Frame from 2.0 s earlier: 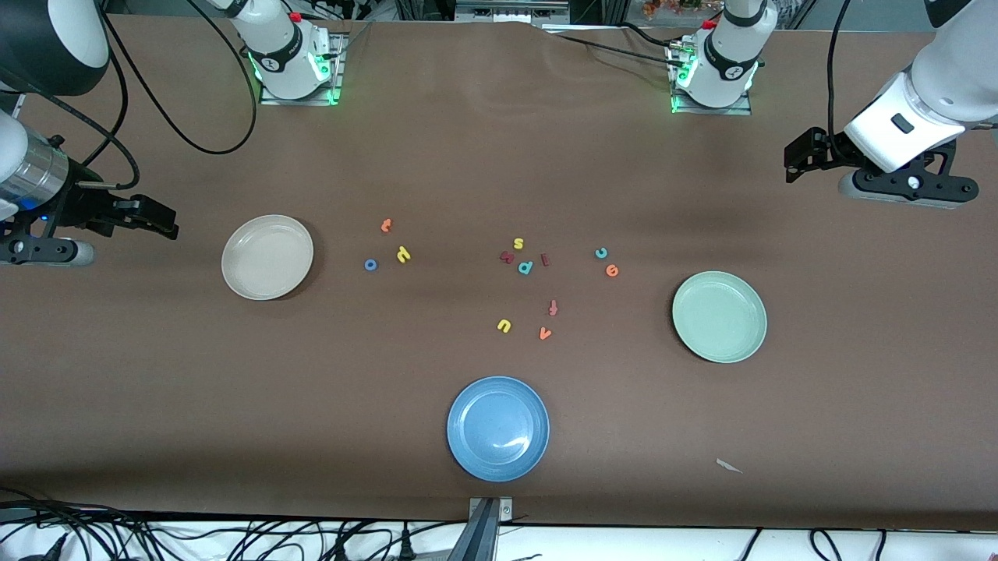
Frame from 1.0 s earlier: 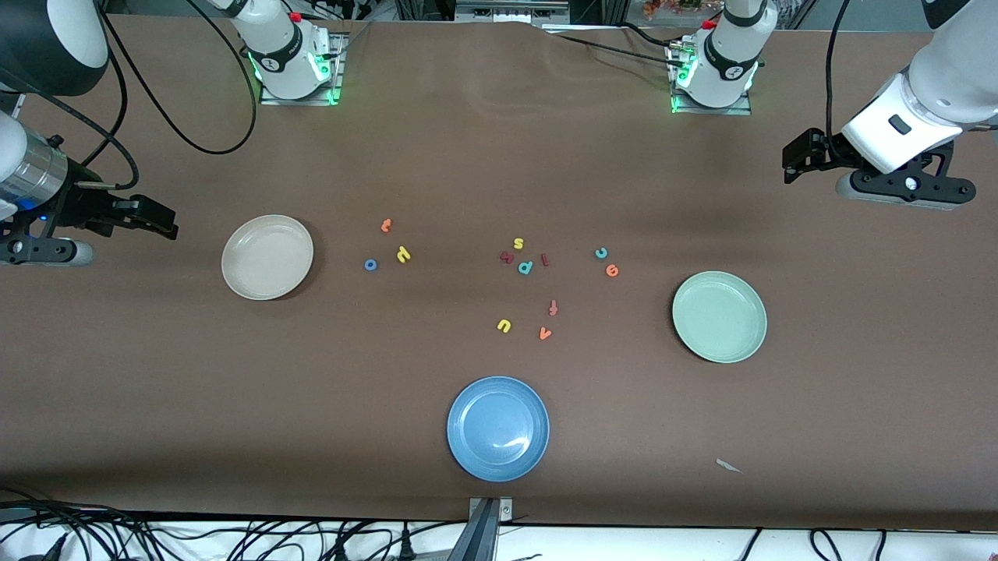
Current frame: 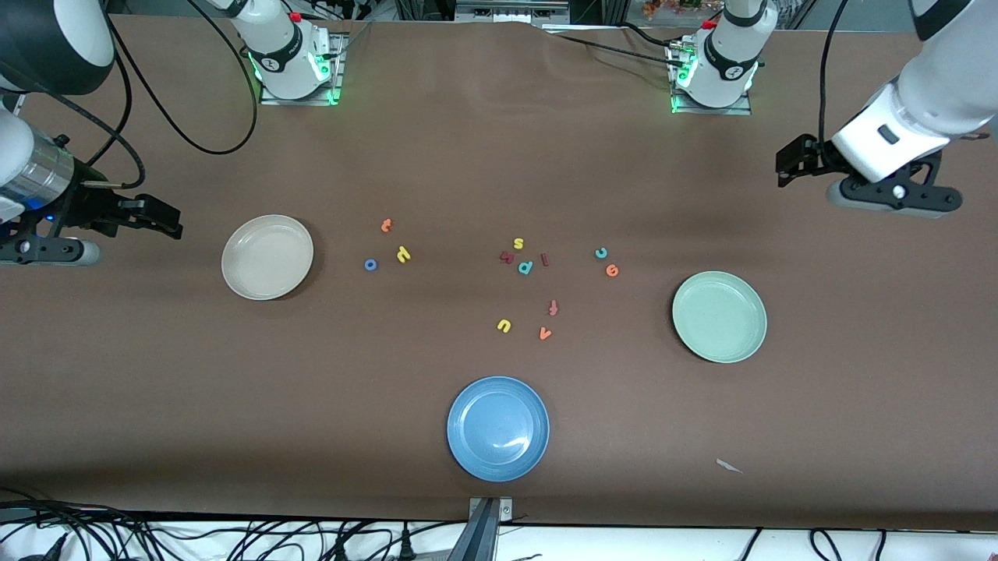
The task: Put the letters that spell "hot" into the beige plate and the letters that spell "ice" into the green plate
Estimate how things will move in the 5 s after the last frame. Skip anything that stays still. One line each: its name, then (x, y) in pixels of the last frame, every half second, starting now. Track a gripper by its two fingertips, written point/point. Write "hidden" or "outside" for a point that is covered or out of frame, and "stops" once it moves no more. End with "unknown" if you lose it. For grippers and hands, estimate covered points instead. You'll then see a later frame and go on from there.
robot's left gripper: (782, 181)/(843, 189) (703, 202)/(755, 216) (635, 262)/(680, 276) (600, 284)/(642, 282) (602, 283)/(630, 278) (596, 270)/(622, 265) (604, 269)/(616, 267) (627, 277)/(639, 275) (681, 291)/(694, 292) (703, 308)/(716, 311) (667, 302)/(706, 309)
robot's right gripper: (120, 232)/(178, 233) (188, 244)/(244, 245) (291, 272)/(339, 274) (336, 272)/(377, 272) (354, 275)/(385, 275) (358, 272)/(387, 272) (361, 270)/(385, 270) (365, 270)/(382, 269) (368, 269)/(379, 269) (333, 265)/(345, 266) (248, 268)/(261, 268)

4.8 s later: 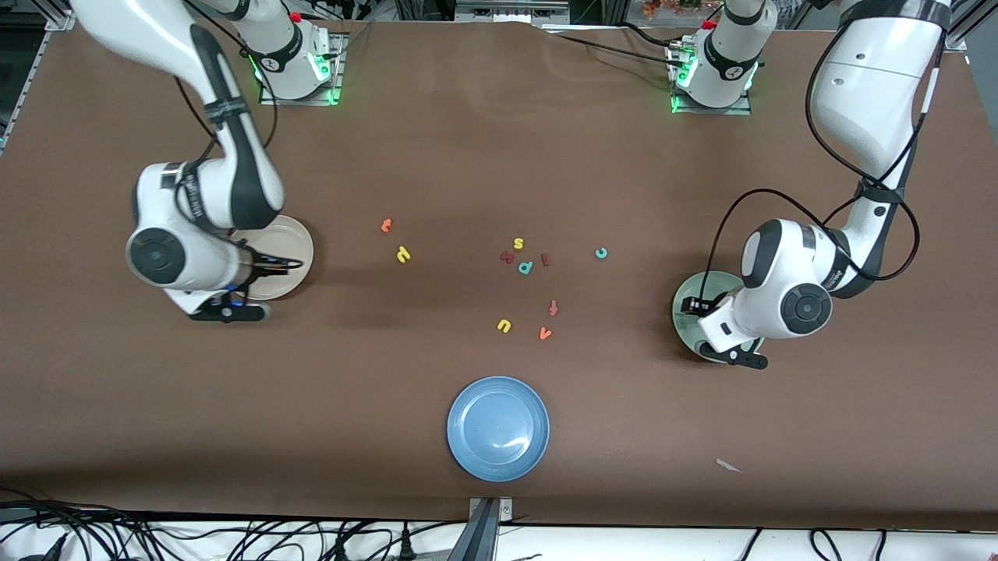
teal letter c: (600, 252) (600, 252) hidden hidden hidden hidden hidden hidden hidden (728, 302) (728, 302)
robot's left gripper: (689, 309)/(718, 316) (617, 286)/(659, 285) (582, 262)/(620, 255) (588, 252)/(617, 248) (593, 254)/(613, 251) (597, 254)/(608, 252) (622, 265)/(634, 264) (704, 298)/(716, 300) (719, 299)/(738, 301) (663, 290)/(708, 297) (584, 263)/(619, 262)
robot's right gripper: (266, 269)/(278, 269) (243, 268)/(255, 267) (242, 273)/(284, 268) (323, 265)/(364, 251) (372, 264)/(409, 247) (384, 264)/(415, 246) (394, 262)/(420, 243) (398, 260)/(413, 249) (400, 259)/(409, 252) (336, 263)/(348, 258) (257, 251)/(270, 249)

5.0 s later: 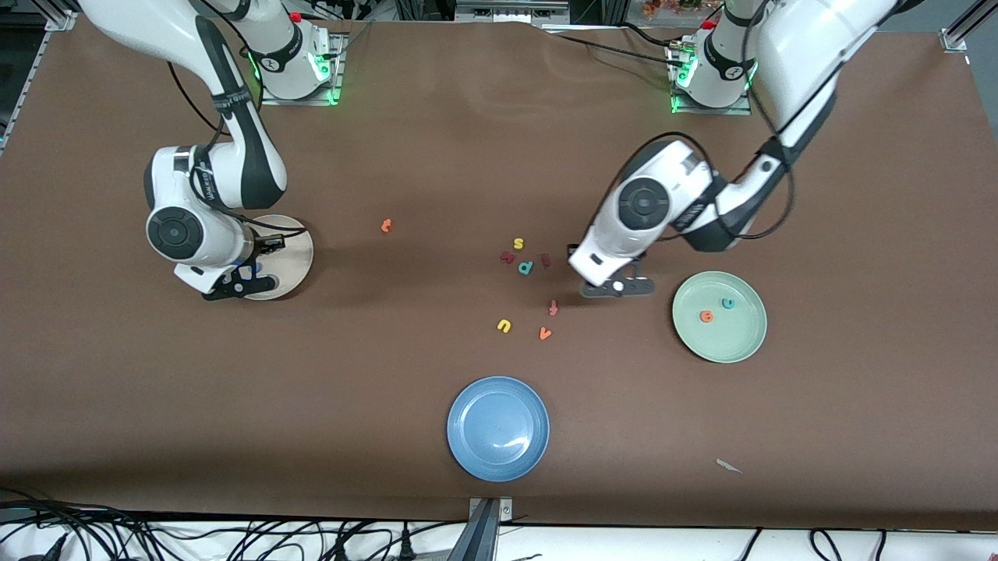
dark red letter i: (544, 259) hidden hidden hidden hidden hidden hidden (697, 301) stops
robot's left gripper: (580, 262)/(613, 260) (539, 262)/(565, 259) (537, 260)/(556, 258) (545, 261)/(549, 260) (596, 287)/(601, 286) (688, 307)/(693, 307) (687, 296)/(705, 299) (683, 291)/(727, 299) (713, 260)/(765, 267) (749, 257)/(806, 267) (779, 234)/(841, 242)
robot's right gripper: (258, 250)/(270, 248) (260, 249)/(276, 246) (280, 242)/(316, 244) (351, 221)/(384, 233) (362, 218)/(390, 233) (368, 219)/(392, 231) (375, 219)/(393, 229) (383, 224)/(389, 227) (369, 222)/(376, 225) (273, 229)/(280, 231) (264, 234)/(271, 235)

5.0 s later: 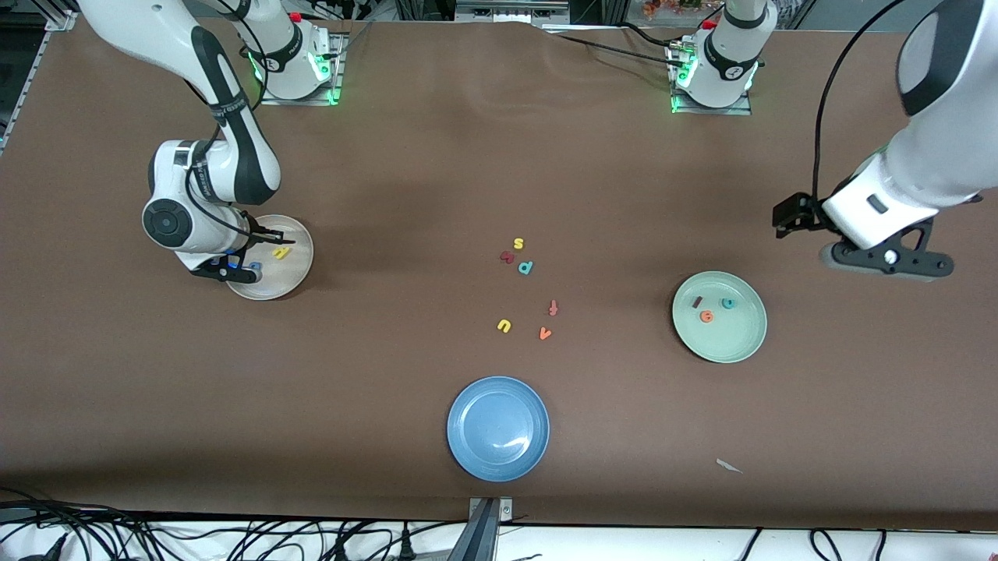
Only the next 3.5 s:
robot's left gripper: (781, 232)/(842, 240) (811, 196)/(877, 207) (810, 195)/(877, 205) (821, 193)/(889, 202) stops
robot's right gripper: (264, 235)/(271, 236) (255, 237)/(271, 239) (207, 240)/(251, 247) (131, 229)/(185, 237) (98, 219)/(156, 227) (89, 222)/(145, 229) (71, 220)/(128, 226) (76, 221)/(133, 226)

